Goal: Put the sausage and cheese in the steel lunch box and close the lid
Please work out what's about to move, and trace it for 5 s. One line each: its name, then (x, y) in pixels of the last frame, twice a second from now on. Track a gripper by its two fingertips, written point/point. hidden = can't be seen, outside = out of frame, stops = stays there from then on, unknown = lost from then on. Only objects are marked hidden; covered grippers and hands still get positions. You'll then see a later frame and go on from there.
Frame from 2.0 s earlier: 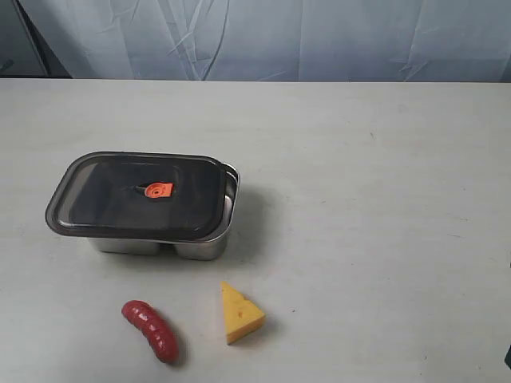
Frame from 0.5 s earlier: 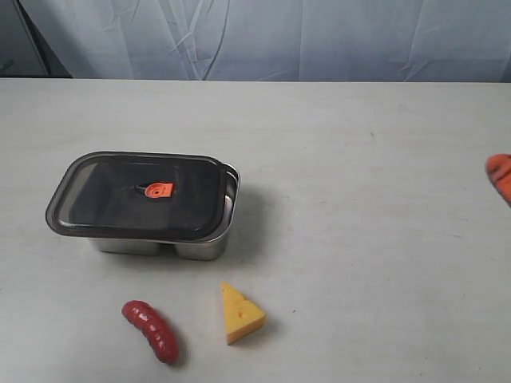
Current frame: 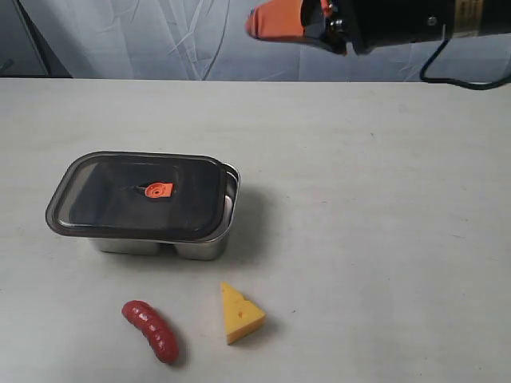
robot's right gripper: (256, 19)/(256, 19) (252, 127)/(264, 140) (211, 149)/(232, 161) (218, 151)/(241, 161) (199, 160)/(225, 167) (199, 158)/(226, 164) (201, 157)/(228, 162) (200, 157)/(227, 163) (199, 158)/(226, 163) (231, 118)/(254, 127) (219, 152)/(242, 157)

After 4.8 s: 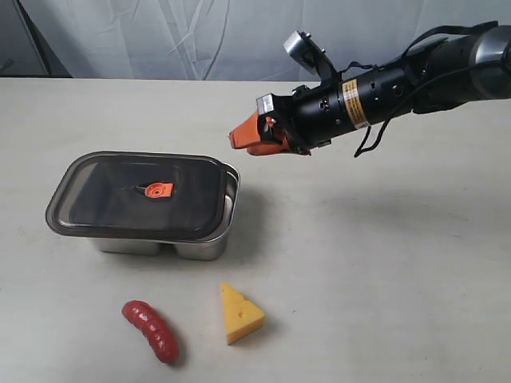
dark transparent lid with orange valve: (138, 195) (138, 195) (138, 195) (131, 196) (124, 197) (124, 197) (120, 198) (112, 201) (105, 203) stops
steel two-compartment lunch box: (152, 206) (152, 206) (152, 206) (147, 207) (141, 207) stops
robot's right gripper: (230, 137)/(251, 144) (208, 158)/(233, 161) (212, 173)/(237, 175) (204, 180)/(229, 181) (192, 164)/(219, 163) (191, 174)/(218, 174) (191, 179)/(218, 179) (181, 189)/(208, 188) (175, 196)/(202, 195) (179, 193)/(206, 192) (170, 200)/(195, 200)

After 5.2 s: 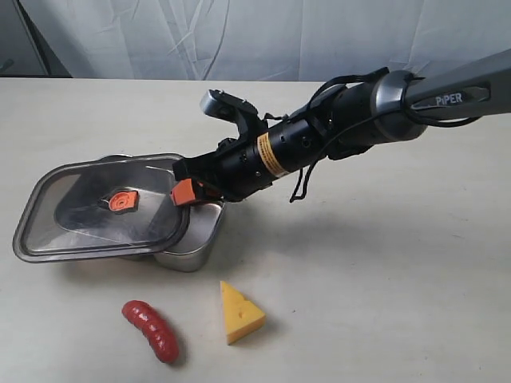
dark transparent lid with orange valve: (103, 207) (100, 215) (97, 221) (108, 175) (142, 64) (242, 3) (363, 45) (333, 112) (303, 179) (306, 198) (317, 207)
robot's right gripper: (172, 199)/(188, 200) (173, 194)/(182, 195) (163, 189)/(168, 190) (148, 176)/(153, 178) (210, 58)/(214, 60) outside (406, 38)/(412, 32) (373, 142)/(377, 134) (346, 203)/(348, 198) (332, 265)/(334, 248) (276, 222)/(300, 190)

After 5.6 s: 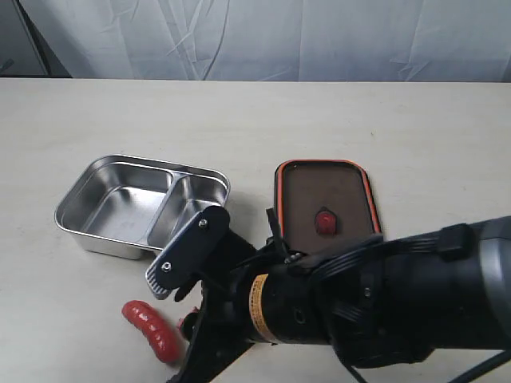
red sausage: (152, 330) (152, 330) (152, 330) (152, 330) (152, 330) (152, 330) (141, 308) (129, 286) (119, 225) (115, 176) (117, 188)
robot's right gripper: (180, 332)/(206, 295) (113, 261)/(135, 218) (271, 167)/(297, 140) (191, 320)/(216, 287) (135, 351)/(166, 317) (137, 352)/(167, 321) (150, 352)/(178, 321) (159, 345)/(179, 320) (113, 185)/(136, 168) (118, 198)/(138, 183) (119, 201)/(146, 178)

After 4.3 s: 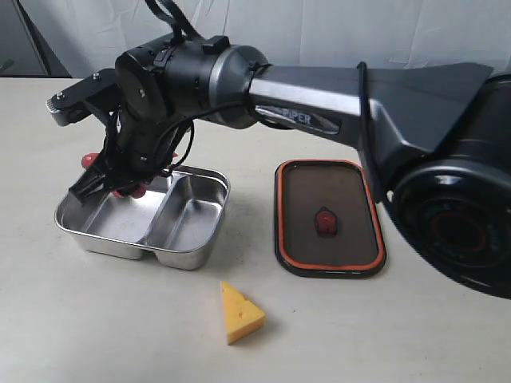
red sausage: (114, 173) (116, 180) (122, 206) (123, 212) stops
yellow cheese wedge: (240, 314) (240, 314) (240, 314) (240, 314) (240, 314) (240, 314) (240, 314) (240, 315) (241, 306) (205, 209) (198, 197)
robot's right gripper: (115, 191)/(136, 175) (117, 196)/(137, 181) (140, 203)/(168, 178) (154, 152)/(193, 129) (233, 254)/(271, 230) (224, 288)/(261, 265) (209, 293)/(246, 272) (210, 321)/(245, 297) (220, 332)/(250, 310) (166, 203)/(198, 184) (173, 197)/(202, 181)

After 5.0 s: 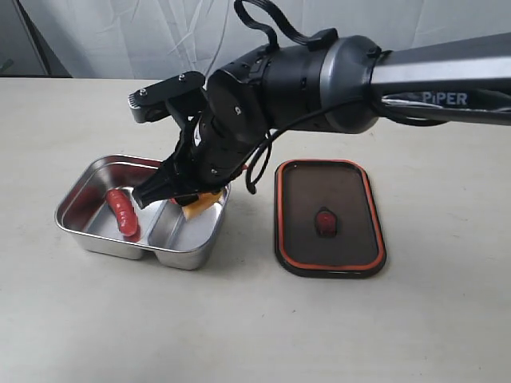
dark transparent lid with orange valve: (330, 218) (330, 218) (330, 218) (330, 218) (330, 218) (330, 218) (330, 222) (330, 207) (330, 160) (330, 132) (328, 123)
yellow cheese wedge: (198, 197) (187, 223) (183, 234) stops
robot's right gripper: (173, 197)/(202, 181) (204, 194)/(236, 174) (359, 157)/(382, 153) (377, 180)/(391, 180) (368, 206)/(407, 201) (364, 232)/(395, 228) (374, 231)/(383, 230) (374, 219)/(383, 217) (379, 173)/(388, 172) (387, 157)/(397, 157) (381, 150)/(391, 150)

